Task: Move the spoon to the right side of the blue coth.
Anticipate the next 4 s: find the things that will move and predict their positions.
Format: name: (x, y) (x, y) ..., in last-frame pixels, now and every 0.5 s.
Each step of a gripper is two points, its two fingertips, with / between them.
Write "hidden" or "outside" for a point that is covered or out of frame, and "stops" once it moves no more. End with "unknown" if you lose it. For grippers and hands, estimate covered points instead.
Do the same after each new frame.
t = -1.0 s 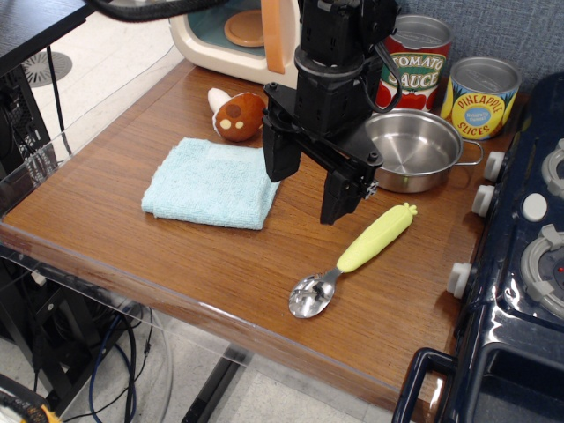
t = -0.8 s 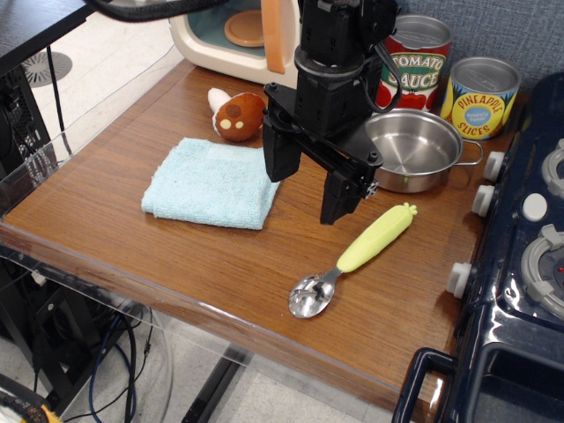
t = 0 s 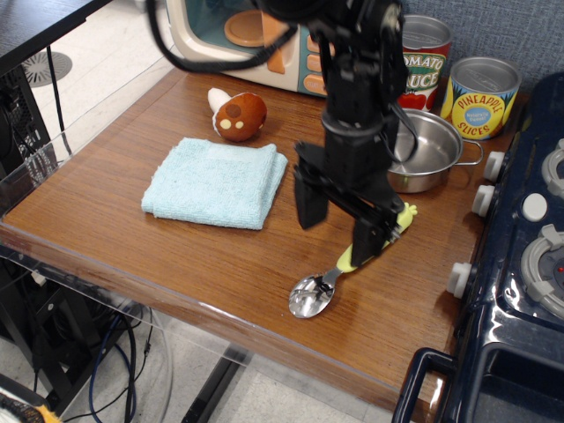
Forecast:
spoon with yellow-green handle: (354, 258) (352, 256) (349, 251) (330, 242) (217, 205) (141, 163) (107, 152) (107, 163) (107, 166)
black robot gripper: (310, 225)/(362, 263) (332, 240)/(372, 270) (344, 248)/(367, 264) (325, 240)/(349, 257) (211, 199)/(238, 216) (136, 160)/(161, 171) (101, 150)/(127, 160) (101, 160)/(125, 170) (88, 157)/(130, 174)

